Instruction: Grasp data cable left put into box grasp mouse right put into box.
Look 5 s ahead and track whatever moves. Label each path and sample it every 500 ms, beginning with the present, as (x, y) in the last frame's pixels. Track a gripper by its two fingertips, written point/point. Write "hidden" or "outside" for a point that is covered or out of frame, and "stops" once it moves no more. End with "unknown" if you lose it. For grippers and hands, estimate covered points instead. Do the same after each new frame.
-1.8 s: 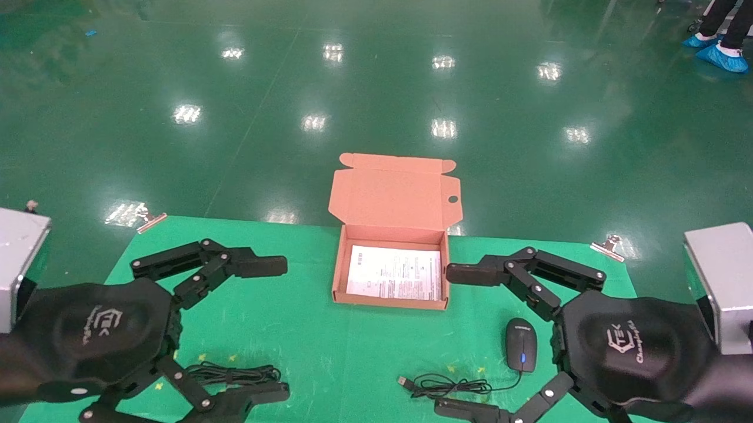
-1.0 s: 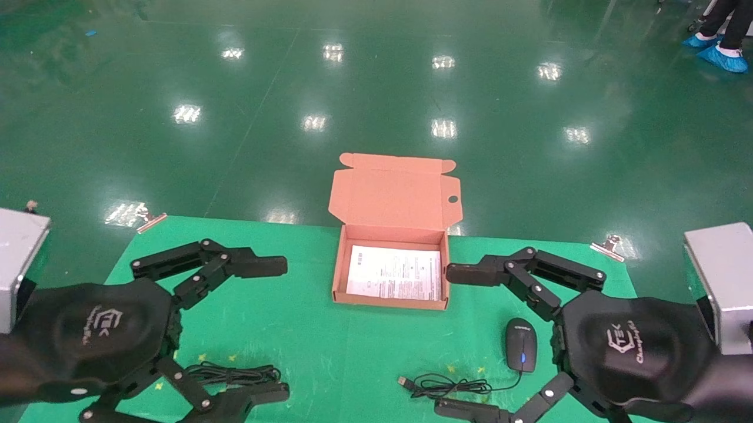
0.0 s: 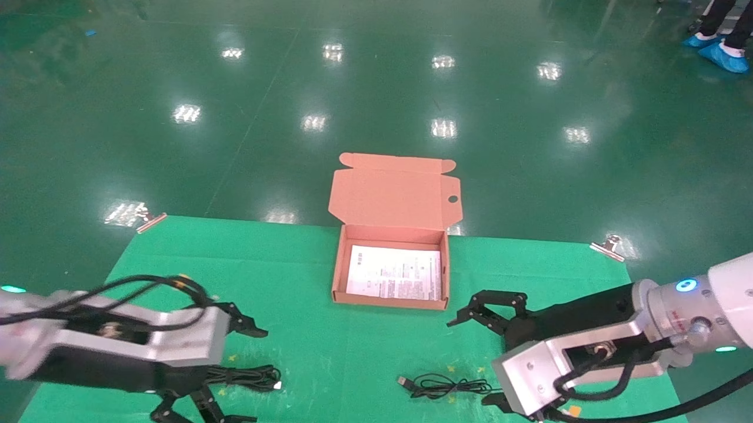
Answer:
black bundled data cable: (231, 376) (231, 376) (231, 376) (231, 376) (231, 376) (231, 376) (231, 376) (231, 374) (228, 360) (229, 313) (248, 219)
black wired mouse: (520, 345) (520, 345) (520, 345) (520, 345) (520, 345) (520, 345) (520, 345) (520, 345) (520, 345) (519, 322) (478, 224)
robot's left gripper: (249, 422)/(262, 354) (214, 407)/(232, 350) (213, 406)/(229, 355) (218, 405)/(227, 357) (222, 403)/(225, 357) (222, 401)/(223, 357) (223, 399)/(224, 359) (225, 393)/(226, 367) (226, 383)/(226, 374) (230, 332)/(230, 325) (247, 235)/(247, 228)
robot's right gripper: (478, 401)/(452, 339) (493, 398)/(460, 350) (497, 403)/(467, 358) (492, 421)/(467, 373) (481, 416)/(460, 368) (482, 409)/(463, 364) (479, 406)/(463, 366) (474, 398)/(465, 375) (470, 390)/(467, 383) (485, 321)/(485, 319) (477, 159)/(478, 156)

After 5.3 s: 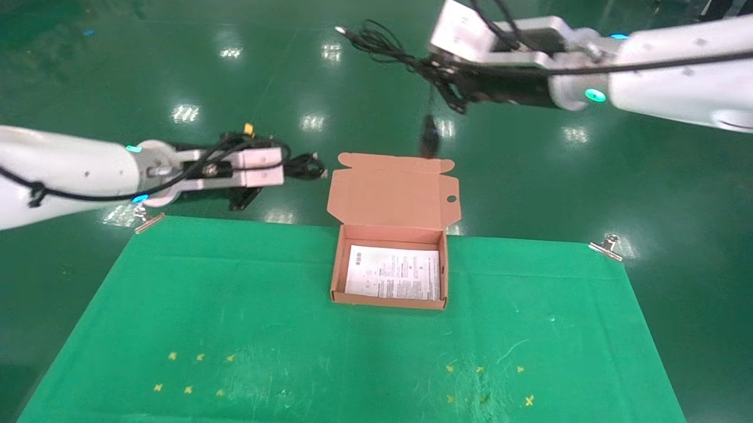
black bundled data cable: (267, 166) (267, 140) (250, 154) (231, 174) (228, 176) (224, 178) (252, 194) (299, 217) (344, 235) (389, 253) (385, 256)
black wired mouse: (429, 137) (378, 158) (392, 176) (384, 219) (376, 245) (368, 271) (372, 284) stops
robot's left gripper: (263, 188)/(263, 182) (268, 156)/(267, 149) (248, 173)/(247, 167) (221, 195)/(220, 189) (218, 196)/(217, 191) (218, 196)/(217, 191) (237, 206)/(236, 200) (319, 223)/(319, 218) (370, 242)/(371, 237) (386, 255)/(386, 249) (384, 256)/(385, 246)
robot's right gripper: (424, 91)/(425, 88) (374, 79)/(375, 76) (372, 111)/(372, 108) (370, 167)/(370, 165) (358, 212)/(359, 209) (383, 236)/(384, 234) (392, 238)/(394, 234) (434, 220)/(443, 206) (484, 219)/(505, 191) (502, 226)/(527, 191) (501, 227)/(527, 192)

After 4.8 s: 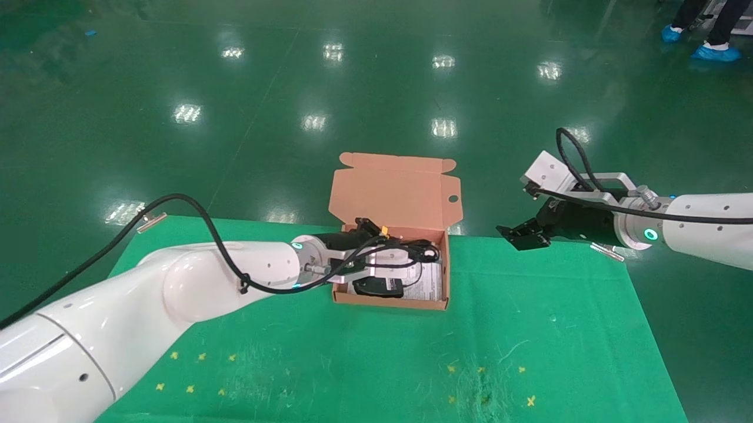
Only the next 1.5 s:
black bundled data cable: (389, 254) (379, 260) stops
robot's left gripper: (386, 255)/(386, 249) (378, 243)/(379, 225) (350, 166)/(348, 129) (339, 192)/(328, 148)
robot's right gripper: (502, 228)/(528, 192) (500, 206)/(527, 170) (499, 141)/(529, 97) (476, 180)/(504, 138)

